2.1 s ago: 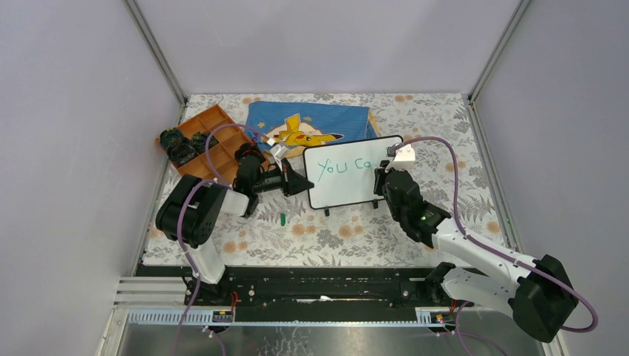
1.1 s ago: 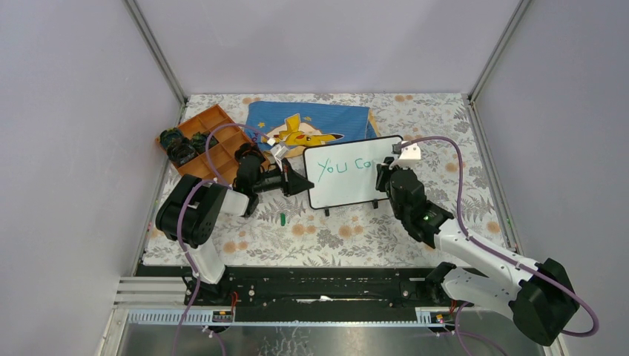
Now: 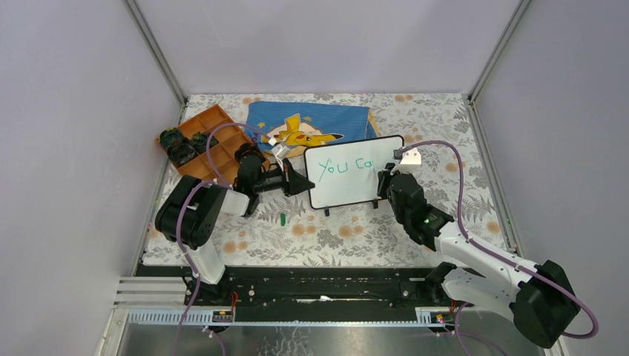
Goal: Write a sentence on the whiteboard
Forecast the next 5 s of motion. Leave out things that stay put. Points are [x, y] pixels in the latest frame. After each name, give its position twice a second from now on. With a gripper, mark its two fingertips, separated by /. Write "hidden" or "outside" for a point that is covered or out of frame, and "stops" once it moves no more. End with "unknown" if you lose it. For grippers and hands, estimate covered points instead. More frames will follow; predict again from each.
green marker: [380, 173] [378, 168] [381, 168] [383, 167] [386, 170] [385, 173] [382, 175] [378, 179] [373, 182] [359, 188] [344, 190]
robot's left gripper: [314, 182]/[314, 182] [314, 182]/[314, 182] [314, 182]/[314, 182] [314, 182]/[314, 182] [314, 182]/[314, 182] [314, 182]/[314, 182] [313, 183]/[313, 184] [309, 185]/[309, 185] [303, 186]/[308, 189] [299, 186]/[307, 192] [296, 185]/[305, 189]
robot's right gripper: [381, 172]/[384, 172] [379, 166]/[382, 166] [382, 164]/[384, 164] [385, 164]/[387, 164] [387, 169]/[389, 170] [390, 170]/[392, 170] [383, 171]/[385, 171] [377, 178]/[379, 178] [371, 180]/[373, 180] [357, 188]/[359, 187] [343, 187]/[345, 186]

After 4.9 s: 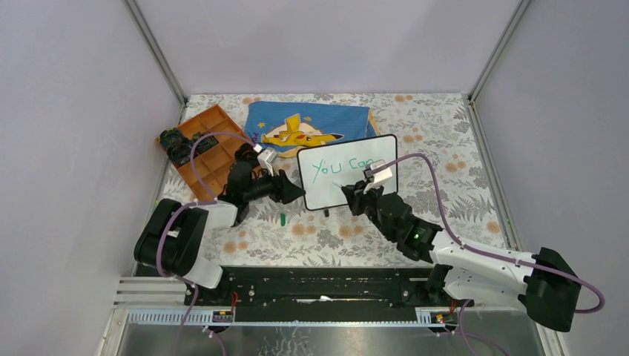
green marker: [345, 189] [338, 199] [334, 198] stops
robot's right gripper: [344, 187]/[346, 186] [337, 196]/[339, 195] [333, 195]/[336, 194] [329, 194]/[331, 193] [329, 195]/[331, 194] [329, 194]/[331, 194] [330, 194]/[332, 194] [331, 192]/[334, 192] [331, 192]/[333, 192] [331, 196]/[333, 196] [331, 199]/[334, 198]

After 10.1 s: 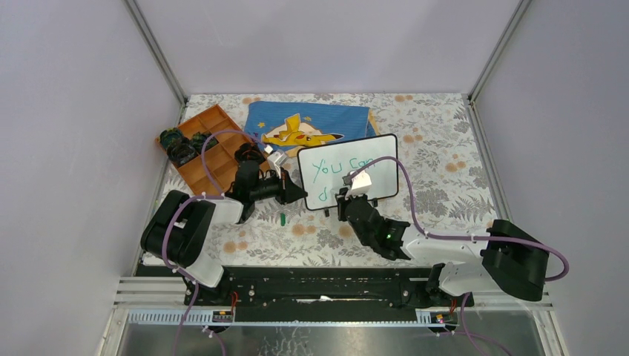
green marker: [340, 193] [338, 194] [338, 196] [341, 196] [342, 194] [340, 192] [340, 191] [348, 190] [356, 188] stops
robot's right gripper: [338, 194]/[340, 194] [335, 196]/[337, 195] [335, 198]/[337, 198] [341, 199]/[343, 198] [341, 195]/[343, 195] [338, 194]/[340, 194] [335, 195]/[337, 195] [352, 187]/[354, 187] stops

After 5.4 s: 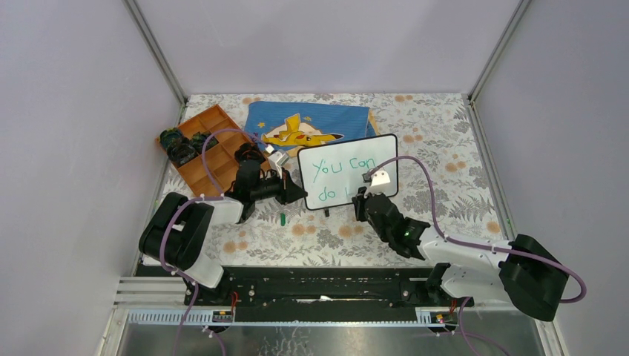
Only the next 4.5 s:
robot's right gripper: [355, 198]/[357, 197] [360, 199]/[362, 199] [354, 199]/[356, 199] [351, 196]/[353, 196] [352, 196]/[354, 196] [357, 195]/[359, 194] [362, 191]/[364, 190] stops

